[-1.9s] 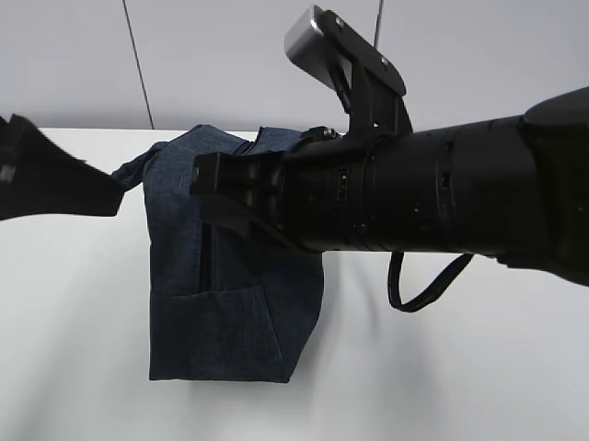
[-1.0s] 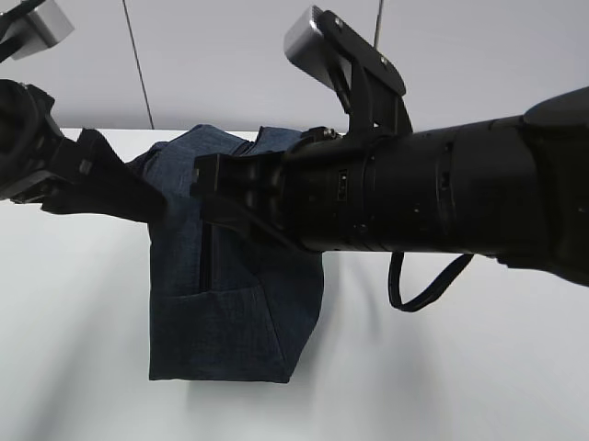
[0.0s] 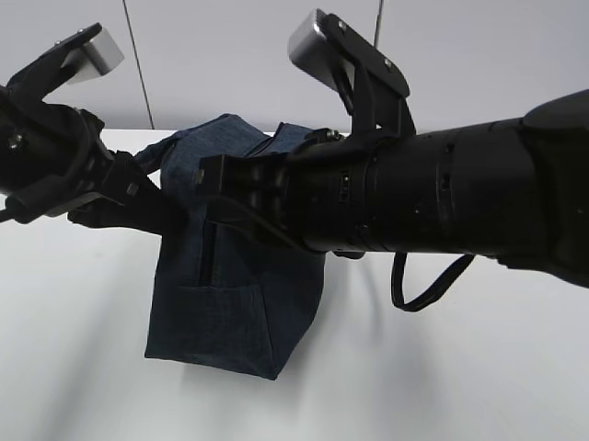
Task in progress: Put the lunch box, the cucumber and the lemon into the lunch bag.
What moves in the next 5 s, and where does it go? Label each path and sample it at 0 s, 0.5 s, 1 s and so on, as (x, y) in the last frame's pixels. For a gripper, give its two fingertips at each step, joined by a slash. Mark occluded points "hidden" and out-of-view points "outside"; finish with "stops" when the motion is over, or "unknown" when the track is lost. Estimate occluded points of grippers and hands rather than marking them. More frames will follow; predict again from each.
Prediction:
dark blue lunch bag: (237, 243) (241, 248) (240, 250) (242, 243) (242, 260) (239, 262) (238, 263) (229, 263) stops
robot's left gripper: (176, 222)/(177, 222) (179, 238)/(180, 238) (177, 250)/(178, 250) (177, 244)/(178, 244) (162, 278)/(163, 279) (163, 276)/(164, 277) (162, 272)/(168, 275) (136, 244)/(163, 260) (41, 226)/(73, 244) outside outside
robot's right gripper: (210, 208)/(210, 208) (209, 208)/(209, 208) (207, 210)/(207, 210) (211, 189)/(211, 189) (211, 115)/(211, 115) (183, 128)/(183, 128) (155, 176)/(182, 170) (125, 244)/(164, 225) (123, 252)/(163, 234) (90, 284)/(125, 272) (97, 323)/(128, 317)

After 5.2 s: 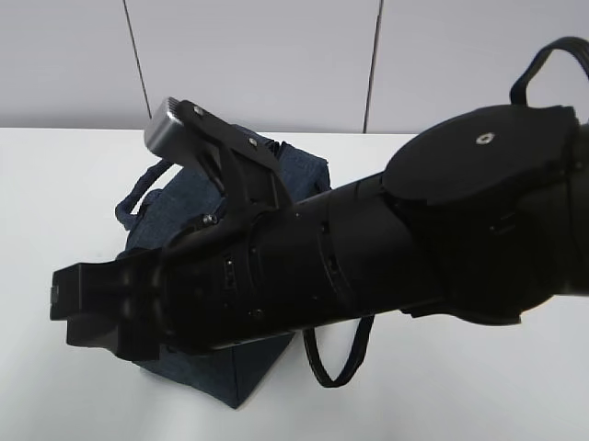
robot's right gripper: (67, 326)/(101, 326) (66, 322)/(99, 317) (75, 273)/(105, 266) (149, 284)/(171, 279) (88, 338)/(148, 322) (116, 336)/(179, 338) (138, 332)/(195, 343) (147, 305)/(200, 323) (136, 304)/(179, 319) (149, 311)/(163, 316) (147, 318)/(147, 318)

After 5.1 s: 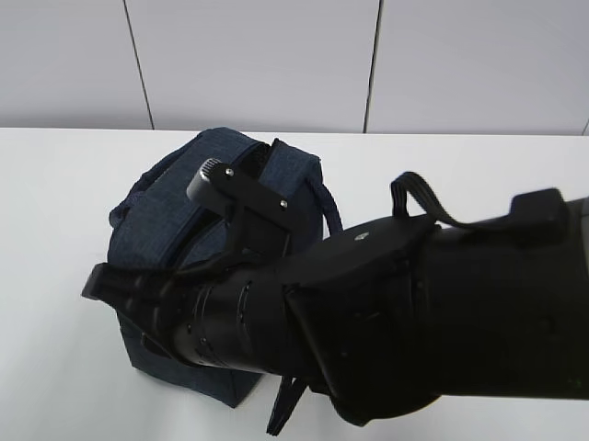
dark blue lunch bag: (220, 264) (211, 269) (202, 273) (199, 277) (198, 280) (196, 282) (198, 283) (200, 284) (202, 285) (204, 287) (206, 290)
robot's left gripper: outside outside outside outside outside/(9, 306) (51, 273)/(85, 295) (80, 274)/(113, 299) (108, 281)/(110, 283) (110, 301)/(111, 302) (111, 306)/(112, 306) (111, 320)/(112, 320)
robot's right gripper: (146, 319)/(146, 319) (122, 333)/(122, 333) (110, 297)/(110, 297) (109, 281)/(109, 281) (135, 239)/(135, 239) (142, 249)/(142, 249) (142, 248)/(142, 248) (142, 248)/(142, 248) (152, 243)/(152, 243) (199, 194)/(199, 194) (245, 162)/(245, 162)

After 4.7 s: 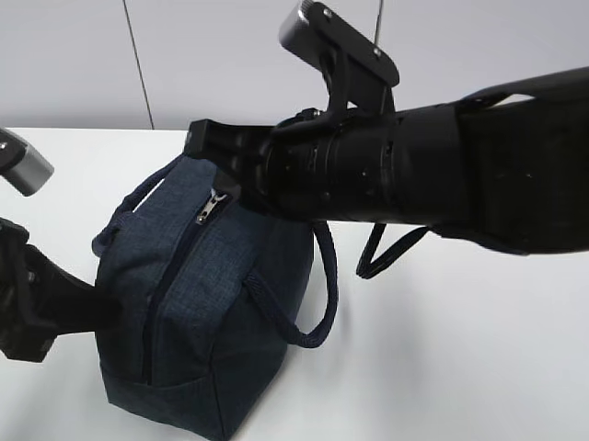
dark blue lunch bag: (205, 289) (206, 292) (205, 293) (204, 294) (204, 295) (204, 296) (204, 297) (205, 297) (205, 297) (204, 298) (199, 299)
robot's left gripper: (111, 312)/(112, 313) (111, 324)/(112, 324) (111, 331)/(112, 332) (111, 333)/(112, 334) (111, 335)/(111, 336) (111, 337)/(111, 338) (111, 338)/(111, 338) (112, 337)/(113, 338) (115, 332)/(119, 337) (112, 322)/(132, 340) (86, 184)/(112, 193)
robot's right gripper: (218, 181)/(218, 181) (249, 151)/(249, 151) (235, 145)/(235, 145) (252, 137)/(252, 137) (264, 142)/(264, 142) (263, 156)/(263, 156) (270, 163)/(270, 163) (270, 165)/(270, 165) (265, 165)/(265, 165) (260, 166)/(260, 166) (255, 167)/(255, 167)

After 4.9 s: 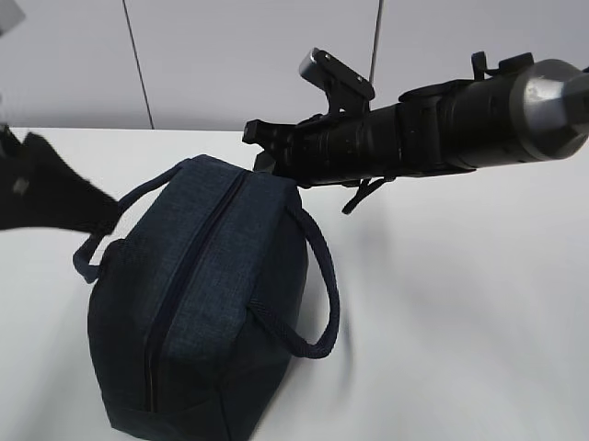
dark blue lunch bag: (199, 299) (198, 299) (193, 299) (186, 293) (171, 271) (163, 259) (160, 253) (157, 247) (156, 247) (160, 244) (169, 256)
robot's left gripper: (93, 224)/(117, 235) (124, 177)/(149, 183) (150, 216)/(175, 219) (169, 226)/(170, 226) (180, 193)/(181, 193) (179, 181)/(179, 182) (176, 145)/(176, 145) (173, 131)/(174, 131) (174, 130)/(175, 130) (170, 128)/(171, 129) (172, 139)/(173, 139)
robot's right gripper: (256, 166)/(256, 166) (254, 167)/(254, 167) (252, 167)/(252, 167) (250, 167)/(250, 167) (247, 167)/(247, 167) (257, 162)/(257, 162) (258, 160)/(258, 160) (259, 159)/(259, 159) (259, 159)/(259, 159) (253, 146)/(266, 151) (304, 50)/(327, 64)

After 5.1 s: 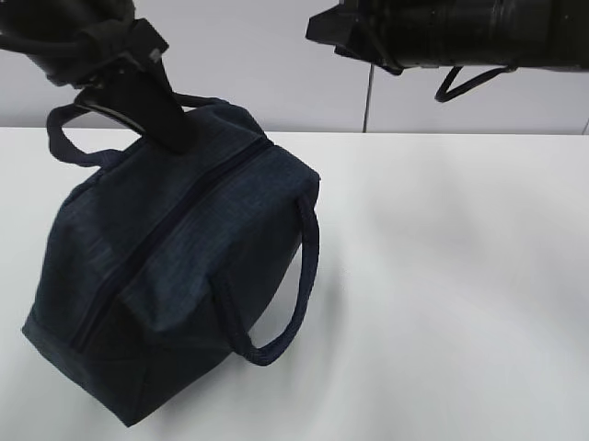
dark blue lunch bag: (170, 258) (255, 221) (286, 209) (284, 212) (273, 214) (267, 215) stops
robot's left gripper: (181, 144)/(182, 144) (267, 116)/(268, 116) (290, 130)/(291, 129) (284, 135)/(291, 131) (252, 150)/(274, 140) (182, 114)/(206, 111) (146, 68)/(172, 67) outside outside stops
robot's right gripper: (308, 37)/(332, 50) outside outside outside outside outside outside outside stops

